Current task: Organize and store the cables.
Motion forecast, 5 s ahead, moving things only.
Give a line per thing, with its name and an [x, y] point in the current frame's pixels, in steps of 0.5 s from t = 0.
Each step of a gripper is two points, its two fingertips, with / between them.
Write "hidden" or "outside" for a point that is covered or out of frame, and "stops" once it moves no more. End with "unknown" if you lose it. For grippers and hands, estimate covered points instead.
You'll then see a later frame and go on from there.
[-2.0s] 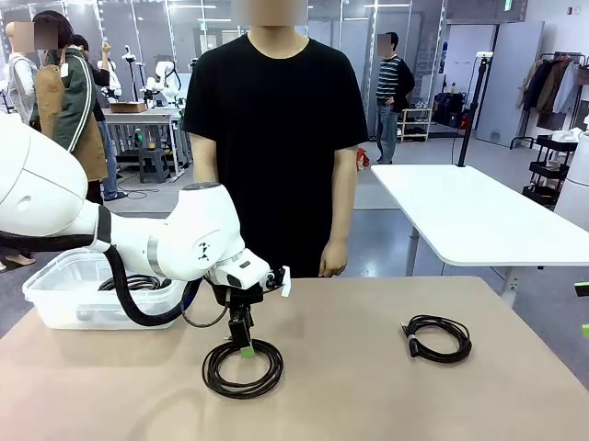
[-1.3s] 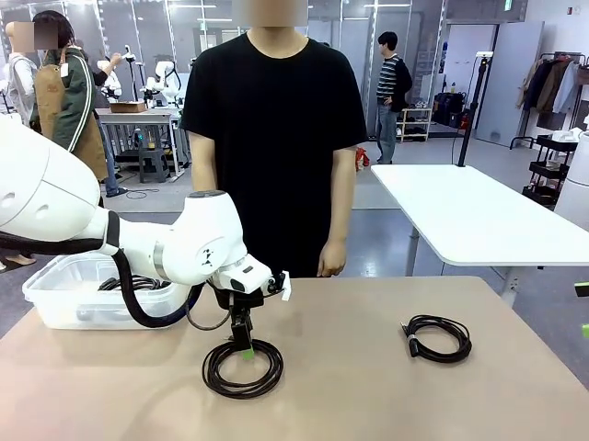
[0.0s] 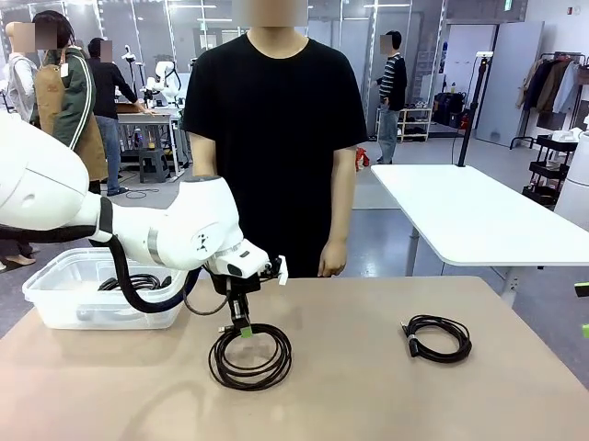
loosely coiled black cable: [250, 357] [238, 311] [188, 289] [137, 266] [118, 263] [125, 269] stops
robot's left gripper: [247, 332]/[247, 328] [235, 282]/[235, 278] [178, 241]/[179, 238] [125, 238]/[127, 236] [119, 244]/[121, 240] [115, 249]/[121, 236] [115, 248]/[123, 230] [116, 250]/[124, 231] [116, 249]/[124, 231] [116, 249]/[124, 231] [113, 244]/[120, 226]

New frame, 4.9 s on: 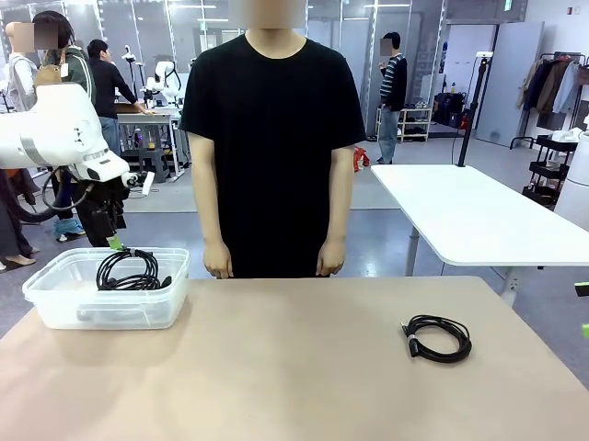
robot's left gripper: [116, 247]/[123, 229] [78, 242]/[78, 227] [35, 264]/[37, 246] [27, 302]/[45, 272] stops
robot's right gripper: [576, 293]/[584, 331] [576, 293]/[584, 331] [576, 293]/[585, 331] [576, 293]/[585, 331] [577, 292]/[585, 330] [525, 287]/[524, 314] [444, 306]/[428, 323] [436, 324]/[405, 332] [441, 334]/[407, 342] [434, 334]/[400, 341] [419, 342]/[409, 344]

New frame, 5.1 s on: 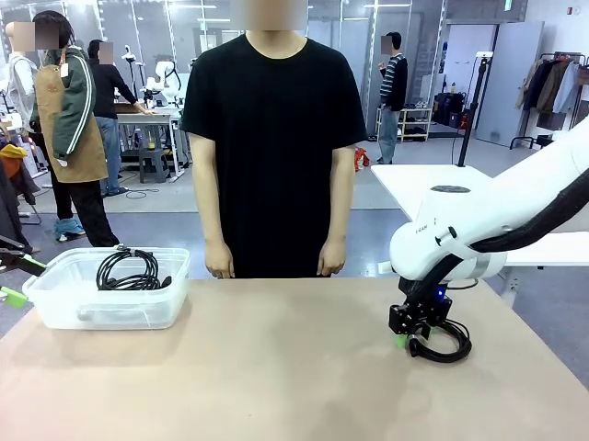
coiled black cable with white tie: [438, 339] [439, 336] [439, 336] [441, 323] [445, 301] [360, 302] [296, 324] [286, 337] [278, 345] stops
robot's left gripper: [24, 303]/[43, 272] [24, 303]/[43, 272] [24, 303]/[43, 272] [24, 303]/[43, 272] [24, 303]/[43, 272] [24, 303]/[43, 272] [24, 303]/[43, 272] [24, 303]/[43, 272] [24, 303]/[43, 272] [29, 298]/[49, 267] [69, 282]/[82, 259]
robot's right gripper: [419, 342]/[408, 345] [418, 343]/[409, 345] [417, 343]/[410, 344] [416, 343]/[411, 344] [419, 312]/[413, 314] [336, 312]/[329, 314] [275, 333]/[268, 336] [259, 350]/[252, 353] [267, 343]/[238, 355] [287, 319]/[254, 331] [357, 297]/[330, 310]

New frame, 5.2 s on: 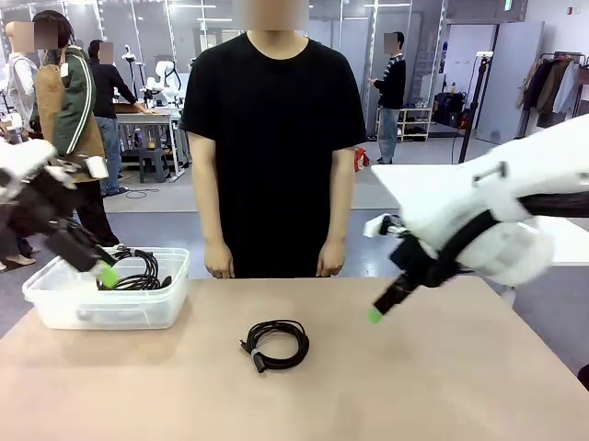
robot's left gripper: [110, 281]/[110, 263] [204, 302]/[179, 293] [244, 295]/[210, 292] [250, 306]/[216, 303] [250, 303]/[216, 300] [252, 311]/[213, 311] [262, 318]/[217, 326] [281, 324]/[240, 338] [279, 334]/[240, 349] [266, 348]/[249, 355] [260, 350]/[251, 353]
robot's right gripper: [390, 300]/[367, 317] [449, 299]/[439, 325] [510, 304]/[507, 331] [522, 301]/[519, 330] stops

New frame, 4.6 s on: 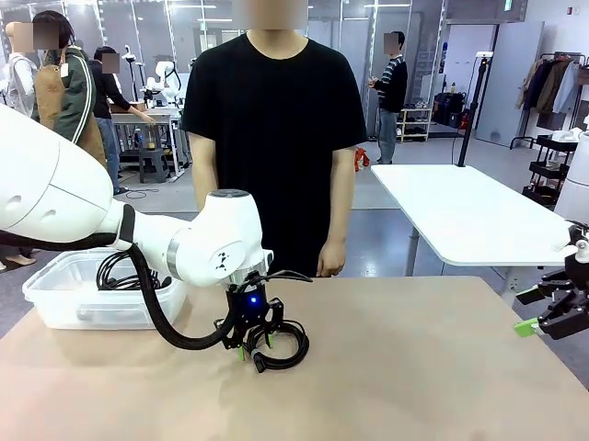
coiled black cable with white tie: [277, 345] [281, 345] [281, 330] [272, 305] [263, 280] [221, 258] [173, 252] [133, 253] [127, 264] [128, 268] [129, 272]
robot's left gripper: [261, 350]/[252, 353] [256, 352]/[256, 352] [258, 332]/[254, 334] [238, 279]/[232, 281] [238, 282]/[232, 283] [209, 266]/[203, 267] [115, 228]/[109, 229] [108, 256]/[102, 257] [113, 261]/[86, 265] [114, 258]/[82, 262] [112, 256]/[71, 261]

